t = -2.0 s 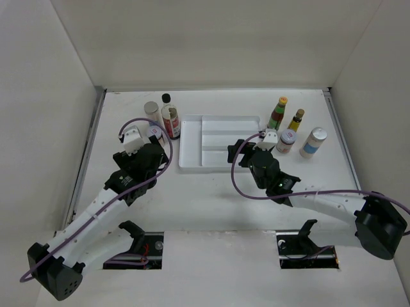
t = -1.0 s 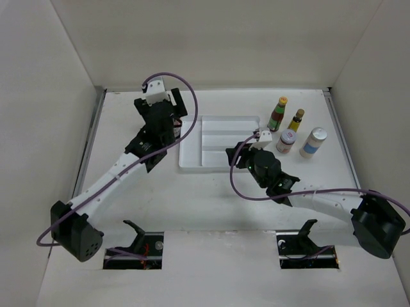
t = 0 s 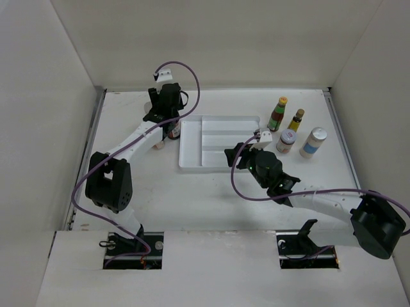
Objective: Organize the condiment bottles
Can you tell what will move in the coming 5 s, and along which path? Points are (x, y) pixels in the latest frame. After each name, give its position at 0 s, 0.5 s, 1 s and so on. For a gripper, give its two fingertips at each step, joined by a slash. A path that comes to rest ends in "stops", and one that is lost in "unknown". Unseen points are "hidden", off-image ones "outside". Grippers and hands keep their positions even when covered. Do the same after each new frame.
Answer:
tall black-capped bottle: (170, 118) (170, 115) (174, 110) (189, 110) stops
robot's left gripper: (161, 102)/(173, 99) (163, 99)/(170, 98) (165, 82)/(172, 81) (184, 87)/(191, 87) (186, 90)/(193, 90) (176, 91)/(196, 89) (135, 102)/(154, 91) (140, 113)/(158, 105) (143, 109)/(158, 103) (141, 107)/(153, 102) (155, 106)/(169, 101)

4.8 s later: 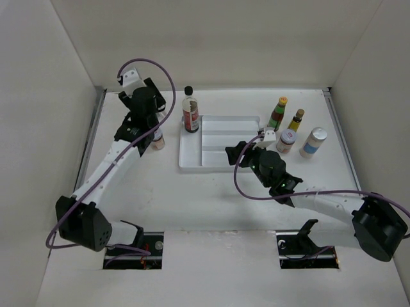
blue-label spice shaker: (154, 109) hidden hidden hidden (190, 131) stops
small white-lidded jar: (156, 138) (156, 138) (156, 138) (156, 138) hidden hidden hidden hidden hidden (190, 155) (190, 155)
robot's left gripper: (140, 98)/(154, 92) (180, 116)/(193, 114) (184, 121)/(197, 119) (159, 117)/(179, 110) (146, 137)/(165, 130) (146, 135)/(158, 130) (156, 138)/(170, 133) (181, 150)/(195, 149) (179, 146)/(202, 143) (152, 157)/(174, 149) (147, 168)/(165, 157)
robot's right gripper: (226, 147)/(242, 146) (227, 149)/(243, 147) (228, 148)/(243, 147) (228, 147)/(244, 146) (228, 148)/(243, 147) (228, 148)/(244, 147) (228, 147)/(244, 146) (230, 146)/(246, 145) (235, 145)/(249, 145) (272, 101)/(278, 103) (277, 96)/(296, 103)

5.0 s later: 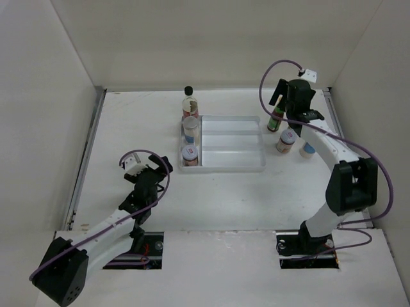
green-label red sauce bottle: (277, 115) (278, 115) (280, 114) (246, 107) (222, 111) (212, 115) stops
small white-lidded jar: (286, 141) (286, 141) (286, 141) (286, 141) hidden hidden (286, 141) (286, 141) (282, 138) (246, 118) (233, 117)
robot's right gripper: (276, 97)/(295, 103) (279, 98)/(286, 100) (282, 98)/(290, 100) (251, 82)/(259, 83) (212, 96)/(219, 96) (203, 100)/(215, 99) (261, 99)/(280, 104) (279, 131)/(298, 138) (281, 134)/(295, 139) (237, 108)/(251, 110) (227, 118)/(242, 119)

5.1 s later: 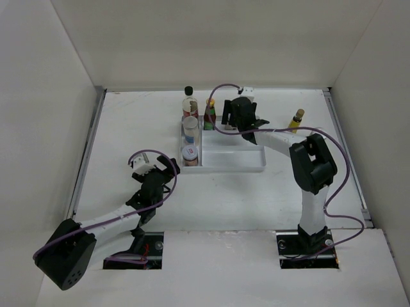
small yellow-label bottle: (295, 122) (295, 122) (295, 122) (284, 120) (259, 118) (254, 118) (254, 118) (254, 118) hidden (254, 118) (254, 118)
blue-label spice shaker: (313, 143) (313, 143) (313, 143) (313, 143) (313, 143) (313, 143) (313, 143) (313, 143) (245, 132) (210, 150) (209, 151)
robot's right gripper: (226, 116)/(243, 117) (278, 94)/(295, 101) (295, 109)/(307, 115) (284, 107)/(291, 109) (253, 105)/(260, 106) (251, 103)/(270, 106) (312, 118)/(331, 130) (310, 131)/(323, 138) (237, 123)/(253, 123) (202, 146)/(215, 142) (218, 134)/(240, 132)

